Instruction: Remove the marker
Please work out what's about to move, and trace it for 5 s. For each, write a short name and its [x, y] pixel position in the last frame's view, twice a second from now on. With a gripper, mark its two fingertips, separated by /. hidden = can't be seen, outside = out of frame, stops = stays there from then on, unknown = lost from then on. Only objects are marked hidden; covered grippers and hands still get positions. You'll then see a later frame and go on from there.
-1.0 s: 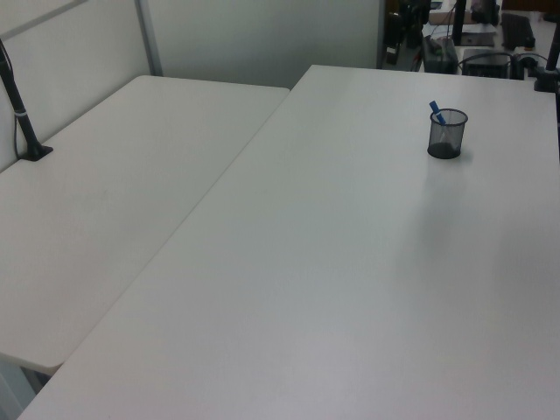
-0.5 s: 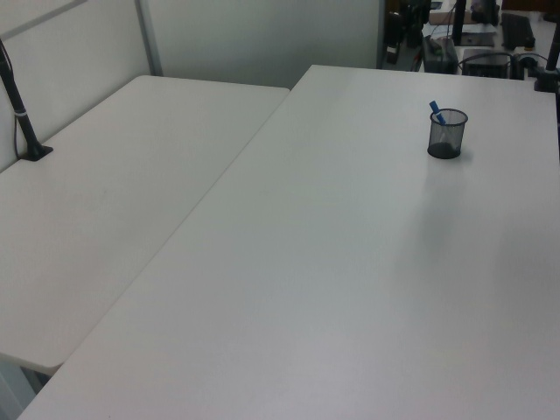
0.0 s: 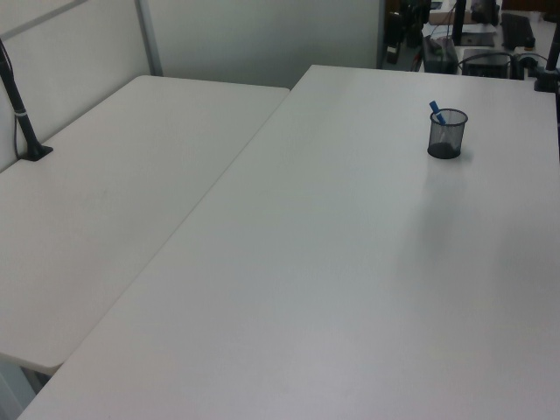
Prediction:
blue and white marker: [444, 126] [444, 126] [444, 126] [444, 126] [444, 126] [444, 126] [446, 126] [445, 109] [439, 67] [430, 88] [416, 155]
gripper: [410, 48]/[392, 63] [419, 50]/[412, 67] [445, 57]/[441, 79] [445, 72]/[439, 92] [439, 92]/[434, 104] [433, 101]/[427, 112] [431, 104]/[430, 108] [433, 88]/[430, 92] [431, 37]/[428, 40] [418, 51]/[416, 54] [399, 143]/[397, 146]

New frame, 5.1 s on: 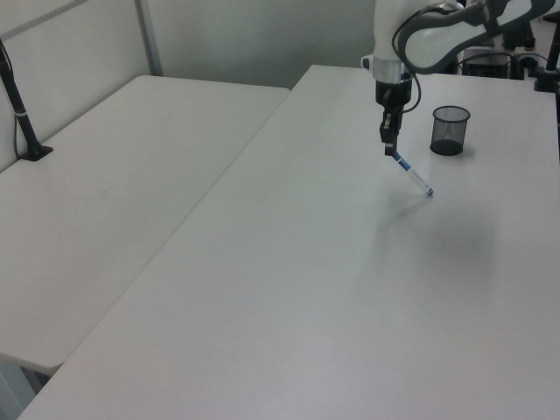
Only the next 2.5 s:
blue and white marker: [412, 173] [405, 183] [403, 188] stops
gripper: [392, 151]/[391, 154] [378, 173]/[376, 177] [376, 175]/[371, 186] [381, 143]/[368, 160] [411, 78]/[396, 93] [434, 59]/[418, 73]

